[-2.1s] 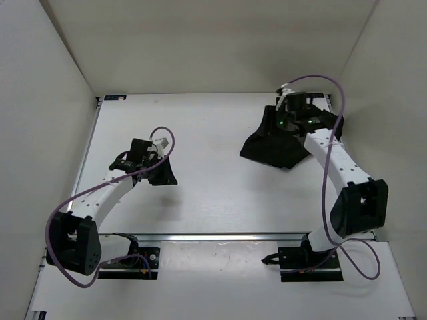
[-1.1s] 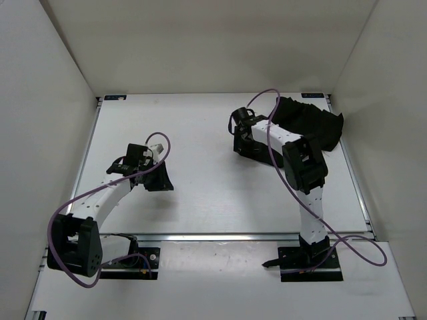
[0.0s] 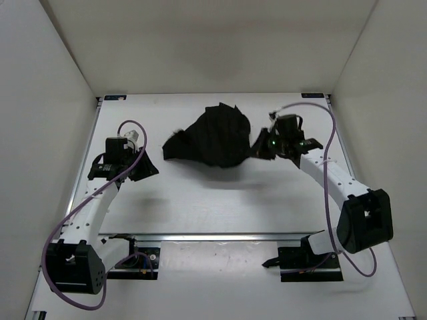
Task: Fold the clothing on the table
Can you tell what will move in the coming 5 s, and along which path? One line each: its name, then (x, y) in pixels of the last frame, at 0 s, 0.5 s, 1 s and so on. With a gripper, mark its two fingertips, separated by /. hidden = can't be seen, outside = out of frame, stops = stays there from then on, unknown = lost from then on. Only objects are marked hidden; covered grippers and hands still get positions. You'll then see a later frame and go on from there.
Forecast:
black pleated skirt: (213, 137) (228, 163) (228, 163) (229, 163) (230, 162) (232, 162) (233, 165) (235, 166) (236, 166) (230, 156) (217, 128)
robot's left gripper: (151, 174)/(158, 171) (182, 186)/(193, 185) (196, 186)/(208, 183) (203, 192)/(215, 189) (209, 187)/(209, 187) (191, 173)/(201, 170) (198, 184)/(212, 180) (199, 186)/(213, 182) (204, 183)/(205, 183) (181, 159)/(182, 158) (179, 88)/(180, 87)
robot's right gripper: (246, 155)/(246, 155) (252, 189)/(252, 189) (251, 189)/(251, 189) (250, 189)/(250, 189) (250, 194)/(250, 194) (252, 196)/(252, 196) (249, 199)/(249, 199) (243, 207)/(243, 207) (247, 207)/(247, 207) (271, 176)/(271, 176) (262, 98)/(262, 98)

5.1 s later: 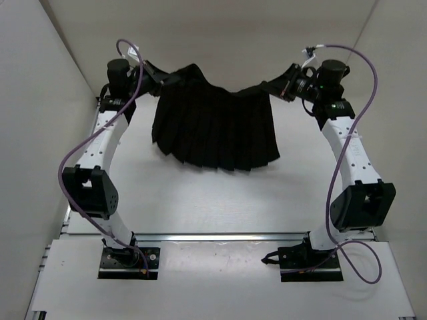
black pleated skirt: (214, 123) (218, 161) (221, 186) (222, 187) (222, 186) (221, 187) (221, 177) (223, 161) (223, 157) (231, 159) (231, 162)
robot's left gripper: (179, 77)/(179, 76) (183, 151)/(184, 149) (171, 207)/(180, 201) (163, 218)/(174, 213) (173, 221)/(174, 220) (176, 209)/(176, 208) (176, 180)/(177, 179) (175, 147)/(181, 140) (163, 173)/(174, 165) (190, 173)/(190, 173) (204, 180)/(204, 180)
robot's right gripper: (262, 88)/(262, 88) (264, 153)/(264, 153) (264, 200)/(272, 205) (261, 223)/(268, 226) (256, 236)/(256, 236) (259, 217)/(259, 217) (263, 181)/(263, 181) (275, 148)/(281, 154) (266, 178)/(272, 187) (287, 175)/(287, 175) (246, 140)/(246, 140)

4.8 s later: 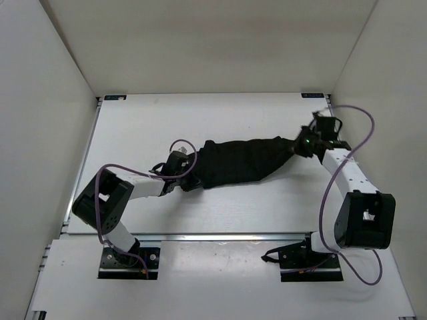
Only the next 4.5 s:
black pleated skirt: (237, 161) (222, 164) (217, 166) (217, 164) (218, 162) (217, 162) (215, 163) (210, 168) (206, 171) (206, 171)
robot's left gripper: (204, 183)/(204, 183) (202, 181)/(202, 180) (195, 187)/(200, 183) (181, 180)/(188, 173) (192, 167)/(201, 160) (202, 167)/(202, 167) (194, 176)/(194, 176) (186, 190)/(196, 181) (177, 175)/(191, 166) (176, 193)/(192, 187)
robot's right gripper: (288, 149)/(288, 149) (208, 175)/(208, 175) (196, 167)/(197, 166) (217, 164)/(224, 162) (231, 178)/(234, 178) (233, 177)/(235, 178) (235, 182)/(237, 182) (235, 182)/(238, 182) (245, 178)/(248, 179) (246, 182)/(248, 182)

